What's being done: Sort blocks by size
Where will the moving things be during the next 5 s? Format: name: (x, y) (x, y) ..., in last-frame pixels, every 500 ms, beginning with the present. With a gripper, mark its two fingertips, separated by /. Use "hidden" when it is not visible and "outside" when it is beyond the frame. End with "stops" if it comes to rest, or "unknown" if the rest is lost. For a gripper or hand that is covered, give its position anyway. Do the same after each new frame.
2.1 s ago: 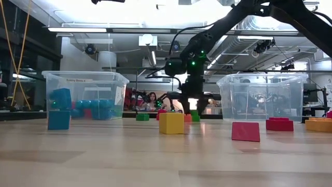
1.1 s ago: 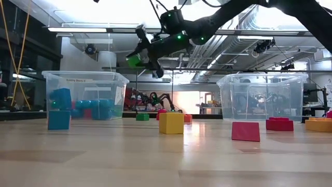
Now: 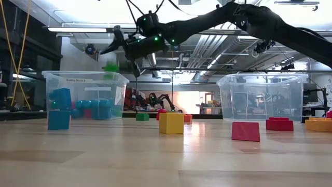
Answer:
large green block: (110, 70) (102, 97) stops
red single-stud block: (162, 115) (162, 115) (162, 115) (162, 115) (162, 115) (165, 115) (169, 115) (146, 81) (114, 65) (109, 85) (112, 98)
robot's right gripper: (101, 51)/(109, 66) (128, 58)/(138, 69) (158, 95)/(173, 99) (155, 107)/(171, 110) (158, 115)/(174, 117) (155, 113)/(172, 116) (163, 120)/(173, 120) (145, 78)/(150, 81) (107, 54)/(111, 60) (109, 41)/(115, 56) (162, 45)/(170, 54)

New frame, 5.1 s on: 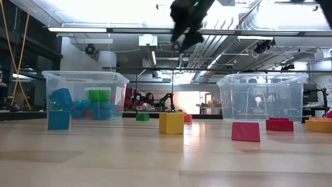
large red block: (330, 119) (330, 119) (330, 119) (329, 122) (325, 122) (310, 121) (309, 121) (314, 122) (320, 122) (320, 122) (324, 122)
light orange brick: (320, 125) (320, 125) (319, 125) (313, 125) (302, 125) (289, 124) stops
robot's right gripper: (175, 40)/(183, 51) (313, 63)/outside outside (326, 124)/outside (299, 120)/(329, 122) (296, 103)/(325, 102) (298, 118)/outside (299, 121)/(331, 124) (308, 123)/outside (307, 124)/outside (320, 133)/outside

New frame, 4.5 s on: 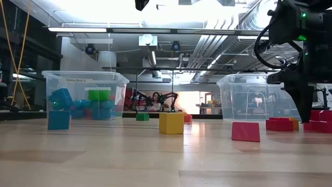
red single-stud block: (114, 103) (114, 103) (114, 103) (114, 103) (114, 103) (114, 104) (116, 108) stops
large red block: (320, 122) (324, 122) (272, 78) (202, 65) (130, 63) (106, 83) hidden hidden hidden hidden hidden
robot's left gripper: outside outside outside outside outside outside outside outside (182, 33)/(187, 3) (162, 67)/(172, 52) (139, 84)/(148, 67)
robot's right gripper: (307, 124)/outside (320, 133)/outside (269, 78)/(279, 78) (148, 60)/(154, 66) (101, 53)/(106, 59) (100, 51)/(112, 66) (155, 58)/(162, 64) (292, 70)/(288, 80) (327, 68)/(319, 81) outside outside

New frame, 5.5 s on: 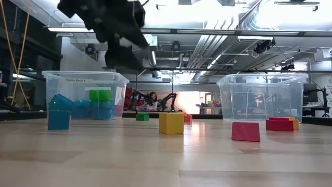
large blue block: hidden hidden (210, 37) (142, 42) (105, 73) (76, 96) (71, 105) stops
robot's left gripper: (144, 69)/(147, 47) (142, 18)/outside outside outside outside outside outside outside outside stops
robot's right gripper: outside outside (198, 32)/(204, 41) (125, 41)/(128, 49) (107, 36)/(113, 47) (140, 49)/(149, 56) (213, 35)/(222, 43) outside outside outside outside

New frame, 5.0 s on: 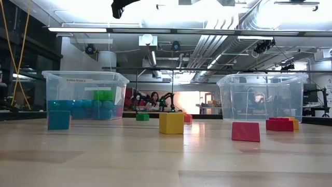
large blue block: hidden hidden hidden (195, 56) (116, 53) (105, 79) (106, 83) stops
robot's left gripper: outside outside outside outside outside outside outside outside (149, 31)/(156, 11) (152, 70)/(160, 49) (152, 69)/(161, 48)
robot's right gripper: outside outside outside (166, 41)/(171, 50) (112, 42)/(116, 50) (106, 37)/(115, 53) (167, 46)/(172, 58) (315, 74)/(306, 84) (299, 102)/(285, 99) (294, 119)/(277, 115) (290, 128)/(282, 125)

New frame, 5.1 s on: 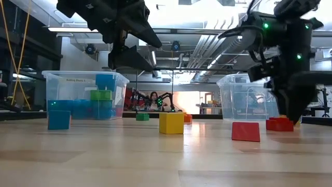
light orange brick: (289, 122) (238, 49) (250, 76) (261, 102) (268, 117) (268, 117) (268, 117) (268, 117) (268, 117) (269, 117) (273, 116)
small yellow block: (181, 116) (181, 116) (181, 116) (181, 116) (181, 116) (180, 116) (180, 116) (196, 93) (215, 64) (248, 95) (246, 116)
robot's left gripper: (153, 68)/(161, 46) (152, 26)/(157, 4) (139, 31)/(142, 9) (129, 24)/(131, 5) (127, 36)/(130, 18) (128, 45)/(134, 28) (129, 47)/(134, 29) (130, 46)/(134, 29) (136, 41)/(140, 24) stops
robot's right gripper: (290, 124)/(284, 122) (237, 54)/(239, 52) (242, 67)/(254, 68) (190, 54)/(201, 61) (176, 98)/(188, 99) (173, 107)/(186, 108) (172, 120)/(186, 121) (175, 120)/(182, 119) (203, 64)/(208, 63) (254, 71)/(264, 70) (192, 32)/(203, 45)

